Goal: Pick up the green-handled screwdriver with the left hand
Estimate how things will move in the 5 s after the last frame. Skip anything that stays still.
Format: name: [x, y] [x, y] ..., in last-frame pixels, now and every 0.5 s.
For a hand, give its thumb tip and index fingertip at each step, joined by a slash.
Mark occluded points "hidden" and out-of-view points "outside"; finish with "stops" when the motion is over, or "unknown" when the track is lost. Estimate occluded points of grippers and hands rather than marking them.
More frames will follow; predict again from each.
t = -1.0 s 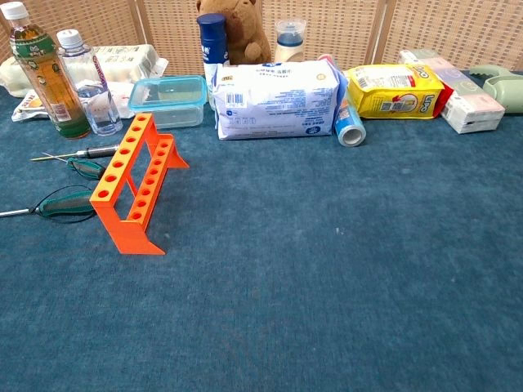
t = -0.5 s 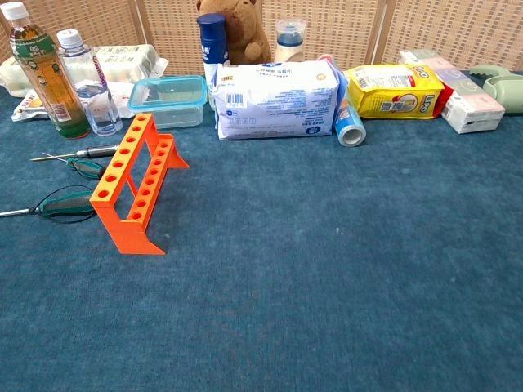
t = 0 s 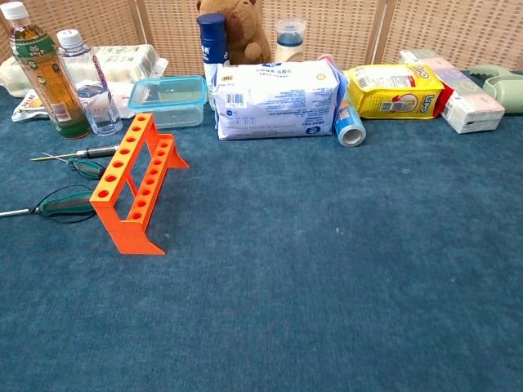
large green-handled screwdriver with black loop: [56, 206] [56, 206] [56, 206] [56, 206] [57, 207] [57, 206] [38, 171] [23, 125] [8, 84] [5, 86] [13, 114]
left five-fingered robot hand: outside [15, 216]/[41, 163] [51, 217]/[76, 170] [69, 220]/[90, 180] [79, 217]/[94, 190] [77, 216]/[92, 194] [44, 179]/[60, 153] [7, 125]/[29, 96] outside outside outside

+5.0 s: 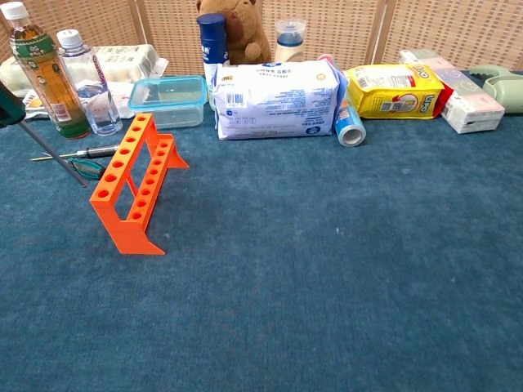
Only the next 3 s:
large green-handled screwdriver with black loop: [13, 114] [19, 113] [35, 116] [42, 117] [46, 116] [56, 124] [84, 158]
left five-fingered robot hand: outside outside [0, 88]/[16, 48] [0, 90]/[22, 51] [0, 94]/[32, 58] [18, 109]/[49, 74] [33, 121]/[70, 80]

